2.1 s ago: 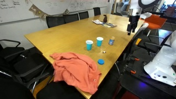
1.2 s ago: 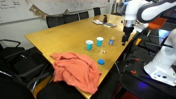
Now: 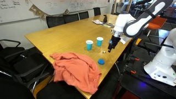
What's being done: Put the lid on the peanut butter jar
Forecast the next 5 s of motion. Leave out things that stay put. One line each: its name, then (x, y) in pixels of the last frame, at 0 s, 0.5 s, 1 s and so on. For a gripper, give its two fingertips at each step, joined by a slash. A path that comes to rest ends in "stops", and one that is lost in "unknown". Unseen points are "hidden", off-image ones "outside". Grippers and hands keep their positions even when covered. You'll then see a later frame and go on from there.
blue round lid: (101, 62) (101, 62) (101, 62) (101, 62) (101, 62) (101, 62) (101, 62) (101, 54) (100, 42) (103, 38) (107, 36)
gripper: (113, 48)/(109, 52) (107, 54)/(104, 58) (105, 56)/(102, 60) (104, 58)/(101, 62) (104, 59)/(100, 63) (103, 59)/(99, 63) (103, 60)/(99, 63) (101, 58)/(98, 61) (101, 41)/(96, 42) (107, 34)/(102, 34) (110, 35)/(105, 35)

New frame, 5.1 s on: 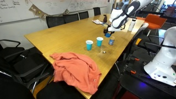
blue round lid: (108, 35) (109, 35) (111, 34) (112, 35) (113, 36) stops
gripper: (110, 35)/(105, 35) (111, 35)/(106, 35) (113, 34)/(109, 33) (114, 36)/(109, 35) (115, 36)/(111, 35) (115, 37)/(110, 36) stops

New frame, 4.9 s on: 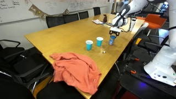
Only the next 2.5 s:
gripper: (116, 38)/(111, 37) (115, 38)/(111, 37) (115, 38)/(111, 37) (116, 38)/(110, 37) (116, 35)/(111, 33) (118, 31)/(112, 29)

